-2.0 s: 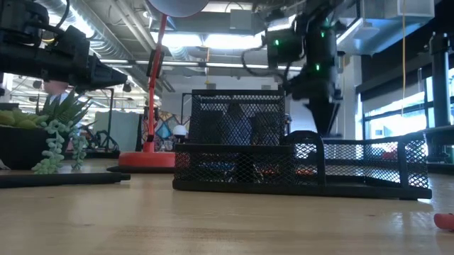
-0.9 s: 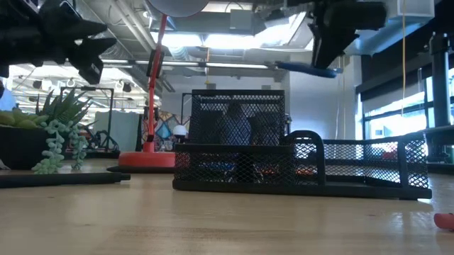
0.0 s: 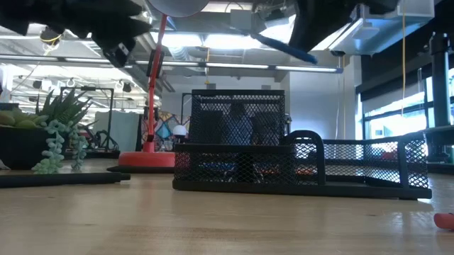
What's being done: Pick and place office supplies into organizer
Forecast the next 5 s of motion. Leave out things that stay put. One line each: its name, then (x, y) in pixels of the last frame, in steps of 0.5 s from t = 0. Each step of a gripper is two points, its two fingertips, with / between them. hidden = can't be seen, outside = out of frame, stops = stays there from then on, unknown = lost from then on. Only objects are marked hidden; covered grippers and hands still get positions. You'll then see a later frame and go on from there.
blue-handled scissors: (272, 43) (269, 30) (260, 37) (258, 32) (253, 39) (240, 6) (247, 8) (257, 35) (266, 62) (268, 77) (268, 89)
robot's left gripper: (151, 28)/(143, 14) (159, 57)/(152, 44) (156, 64)/(149, 52) (150, 76)/(144, 65) stops
robot's right gripper: (295, 57)/(291, 54) (299, 50)/(292, 47) (293, 59)/(286, 54) (275, 31)/(269, 27) (274, 39)/(269, 32) outside outside (269, 18)/(261, 10) (279, 41)/(270, 35) (276, 51)/(267, 45) (276, 57)/(266, 51)

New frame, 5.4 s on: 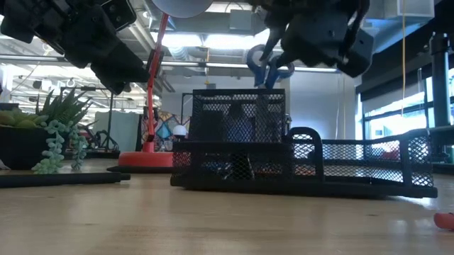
blue-handled scissors: (268, 98) (266, 93) (265, 87) (266, 76) (267, 69) (267, 69) (267, 69) (267, 69) (267, 69) (266, 80) (265, 85)
robot's left gripper: (150, 78)/(142, 68) (151, 79)/(144, 70) (149, 82)/(142, 73) (149, 82)/(142, 73) (149, 83)/(142, 74) (148, 84)/(141, 76) (148, 84)/(142, 75) (176, 43)/(172, 32) (209, 42)/(205, 23) (239, 43)/(238, 24) (239, 51)/(239, 37)
robot's right gripper: (276, 69)/(266, 64) (272, 64)/(263, 58) (270, 54)/(261, 48) (272, 42)/(263, 35) (273, 43)/(264, 35) stops

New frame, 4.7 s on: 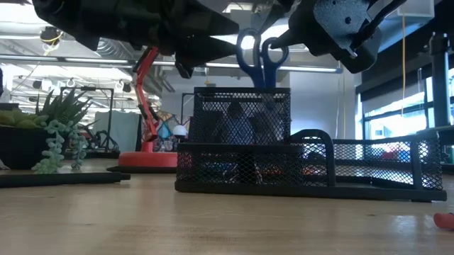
blue-handled scissors: (266, 84) (265, 85) (264, 85) (263, 86) (262, 87) (261, 88) (261, 89) (260, 89) (255, 91) (246, 94) (242, 99)
robot's left gripper: (239, 47)/(238, 30) (239, 52)/(239, 38) (240, 58)/(240, 45) (240, 55)/(239, 44) (240, 50)/(239, 48) (239, 51)/(239, 50) (239, 52)/(239, 51) (239, 54)/(239, 53) (239, 54)/(239, 52) (221, 59)/(221, 58) (214, 70)/(214, 68)
robot's right gripper: (273, 46)/(261, 34) (273, 46)/(261, 34) (270, 45)/(258, 33) (268, 45)/(257, 32) (266, 44)/(254, 31) (266, 37)/(246, 7) outside (314, 8)/outside (311, 71)/(309, 66) (321, 57)/(319, 61) (322, 57)/(320, 61)

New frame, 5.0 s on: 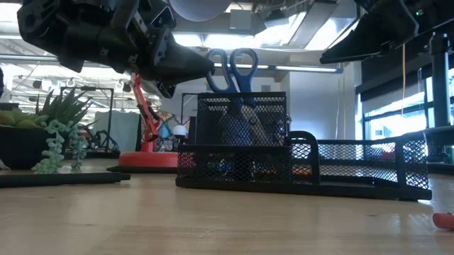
blue-handled scissors: (242, 99) (242, 103) (235, 104) (228, 104) stops
black mesh desk organizer: (289, 153) (301, 154) stops
robot's left gripper: (214, 70)/(214, 68) (210, 84)/(209, 80) (205, 74)/(201, 64) (189, 33)/(183, 23) (192, 44)/(191, 40) (192, 44)/(191, 40) (193, 52)/(194, 46) (190, 71)/(190, 65) (172, 76)/(168, 71) (167, 92)/(164, 88) (174, 127)/(172, 127)
robot's right gripper: (322, 57)/(320, 61) (322, 57)/(320, 61) (322, 58)/(320, 61) (323, 59)/(319, 60) (328, 73)/(321, 78) (320, 87)/(317, 91) (317, 93)/(312, 99) (321, 112)/(318, 112) (319, 110)/(317, 112) (317, 108)/(315, 109) (315, 106)/(313, 107)

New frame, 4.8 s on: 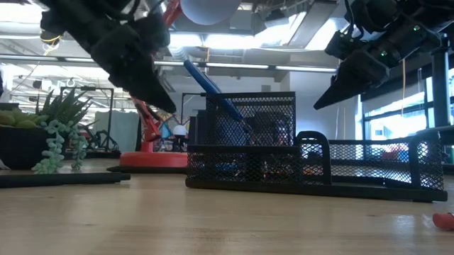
black pen: (154, 169) (154, 169) (154, 169) (153, 169) (151, 169) (143, 164) (131, 110) (102, 59) (123, 0) hidden hidden
robot's left gripper: (176, 111)/(175, 110) (180, 140)/(180, 140) (187, 158)/(188, 160) (183, 171)/(184, 173) (180, 175)/(180, 176) (173, 165)/(173, 165) (150, 113)/(149, 112) (126, 60)/(125, 57) outside outside outside
robot's right gripper: (315, 106)/(313, 107) (315, 106)/(313, 107) (315, 106)/(313, 107) (315, 106)/(313, 107) (315, 106)/(313, 107) (315, 106)/(313, 107) (315, 106)/(313, 107) (315, 106)/(313, 107) (315, 106)/(313, 107) (315, 106)/(313, 107) (302, 76)/(299, 83)

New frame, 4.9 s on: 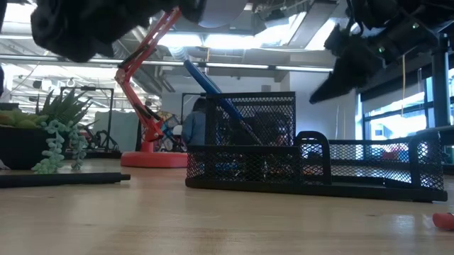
black pen: hidden (219, 5) (219, 6) (220, 6) (220, 6) (220, 5) (221, 11) (234, 41) (251, 80) (251, 100) (252, 120)
robot's right gripper: (309, 96)/(308, 100) outside outside outside outside outside outside outside (244, 24)/(242, 27) (239, 71)/(237, 73) (238, 82)/(235, 85)

